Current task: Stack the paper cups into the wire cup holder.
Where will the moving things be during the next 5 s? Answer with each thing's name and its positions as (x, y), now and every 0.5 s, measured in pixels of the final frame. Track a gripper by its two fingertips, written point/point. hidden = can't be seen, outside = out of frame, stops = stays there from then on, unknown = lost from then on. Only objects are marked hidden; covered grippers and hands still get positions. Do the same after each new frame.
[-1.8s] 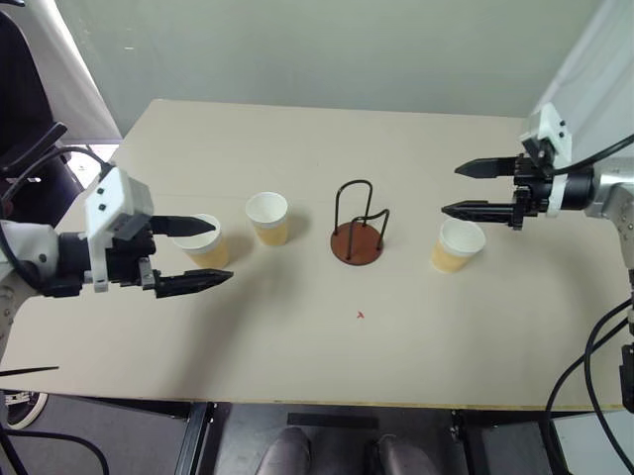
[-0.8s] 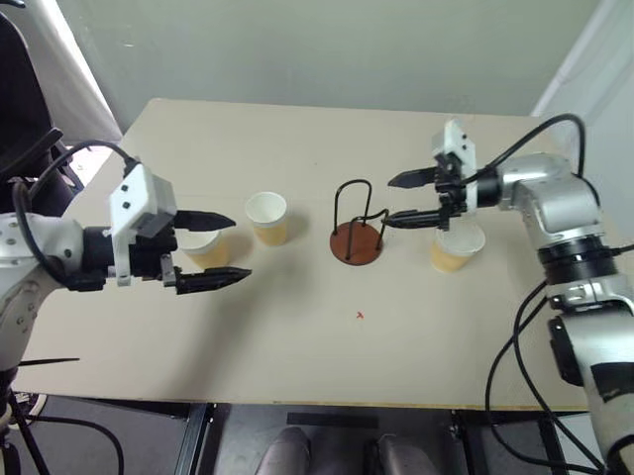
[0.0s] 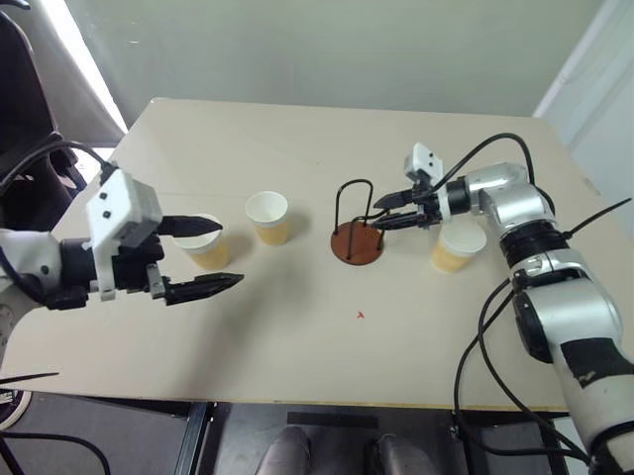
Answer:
wire cup holder with wooden base: (358, 228) (351, 227) (352, 277) (354, 311) (354, 310) (353, 310) stops
yellow and white paper cup: (458, 245) (458, 245) (452, 244) (448, 243) (448, 243) (446, 243) (446, 242) (443, 245) (406, 241) (372, 253) (355, 287)
yellow and white paper cup: (202, 241) (202, 241) (199, 243) (196, 243) (196, 243) (192, 245) (191, 245) (192, 244) (190, 244) stops
yellow and white paper cup: (268, 219) (268, 219) (264, 219) (262, 220) (262, 220) (259, 220) (259, 220) (260, 220) (257, 220) stops
left gripper: (223, 227)/(245, 276) (224, 225)/(245, 274) (247, 260)/(255, 315) (265, 283)/(263, 341) (260, 257)/(262, 320) (253, 257)/(259, 322) (246, 265)/(255, 331) (247, 267)/(257, 333) (252, 265)/(262, 329) (253, 265)/(263, 328) (237, 256)/(250, 315)
right gripper: (373, 206)/(371, 225) (368, 215)/(369, 221) (370, 265)/(373, 272) (373, 298)/(380, 311) (406, 259)/(422, 302) (426, 238)/(435, 279) (434, 235)/(435, 267) (442, 242)/(439, 262) (427, 235)/(417, 256) (397, 247)/(387, 269) (372, 256)/(383, 296)

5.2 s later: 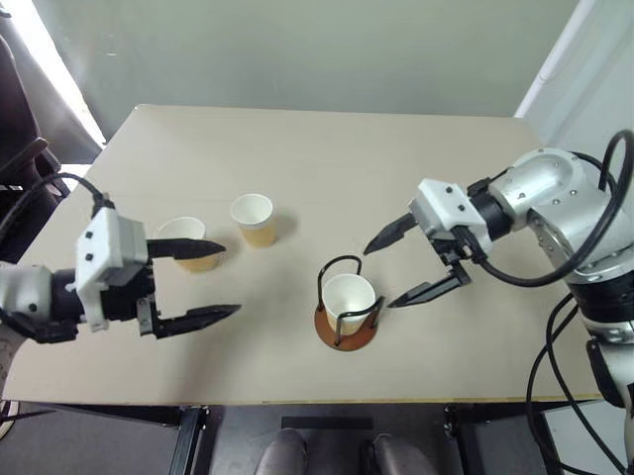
yellow and white paper cup: (186, 244) (186, 244) (186, 244) (193, 242) (260, 192) (338, 231) (351, 272) (351, 277) (356, 295) (349, 298) (354, 296)
left gripper: (226, 249)/(242, 306) (178, 230)/(191, 282) (190, 231)/(195, 269) (201, 252)/(205, 259) (253, 197)/(265, 212) (329, 239)/(334, 255) (342, 283)/(343, 297) (345, 282)/(342, 298) (364, 279)/(337, 308) (268, 160)/(265, 203) (251, 208)/(250, 239)
right gripper: (363, 253)/(387, 306) (435, 179)/(455, 227) (475, 162)/(493, 212) (483, 171)/(499, 226) (471, 223)/(491, 288) (474, 236)/(492, 305) (485, 219)/(501, 290) (559, 199)/(573, 266) (548, 204)/(558, 274) (535, 199)/(544, 261) (524, 196)/(534, 257)

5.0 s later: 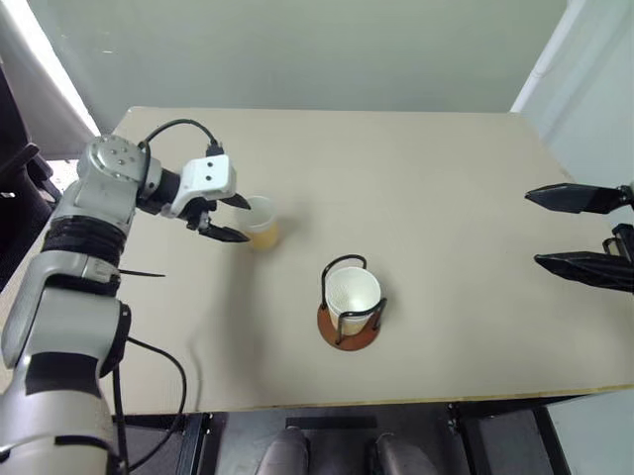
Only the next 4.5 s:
yellow and white paper cup: (258, 223) (253, 222) (278, 188) (332, 231) (348, 227) (358, 254) (360, 283) (358, 289) (354, 288) (350, 288)
left gripper: (251, 208)/(250, 239) (252, 225)/(254, 239) (274, 188)/(281, 202) (323, 236)/(326, 250) (335, 233)/(338, 248) (346, 261)/(346, 276) (362, 258)/(333, 295) (338, 249)/(312, 288) (280, 249)/(272, 287) (222, 249)/(231, 286)
right gripper: (524, 196)/(534, 257) (525, 199)/(531, 261) (527, 196)/(533, 259) (526, 194)/(530, 257) (531, 196)/(531, 260) (531, 196)/(530, 260) (533, 196)/(531, 260) (522, 200)/(522, 260) (504, 210)/(506, 262) (485, 219)/(490, 264)

